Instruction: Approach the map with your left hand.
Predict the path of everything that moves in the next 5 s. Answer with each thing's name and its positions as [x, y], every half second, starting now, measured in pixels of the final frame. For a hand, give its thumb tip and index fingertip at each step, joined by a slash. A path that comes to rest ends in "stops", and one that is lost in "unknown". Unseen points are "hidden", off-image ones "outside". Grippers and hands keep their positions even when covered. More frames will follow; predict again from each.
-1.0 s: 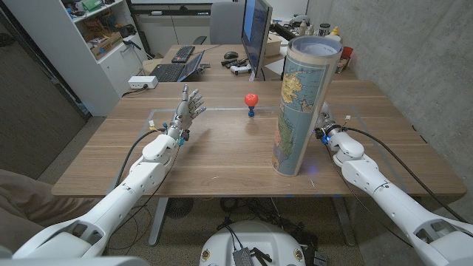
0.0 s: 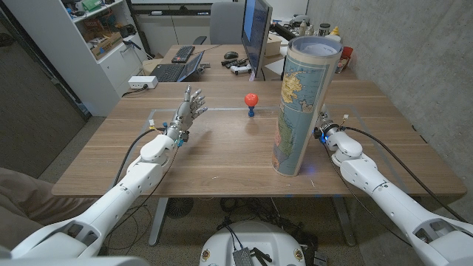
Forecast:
left robot hand: [189, 86]/[200, 90] [195, 84]/[205, 89] [203, 85]/[211, 89] [213, 90]/[217, 92] [218, 90]/[221, 92] [223, 91]/[226, 92] [228, 91]/[231, 92] [234, 92]/[237, 92] [240, 93]/[243, 93] [244, 94]/[247, 93] [248, 95]/[252, 94]

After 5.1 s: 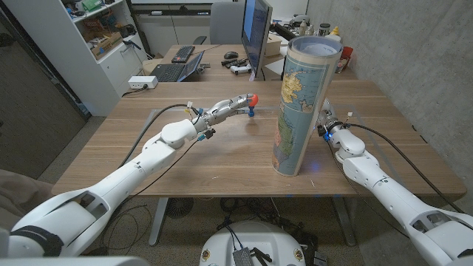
left robot hand: [248, 95]/[253, 95] [252, 96]/[256, 95] [258, 95]/[262, 95] [263, 96]/[268, 95] [268, 97]/[273, 96] [272, 97]/[277, 97] [276, 98]/[281, 98] [278, 100]/[284, 100] [279, 101]/[286, 101] [281, 102]/[288, 103] [283, 103]/[289, 104]

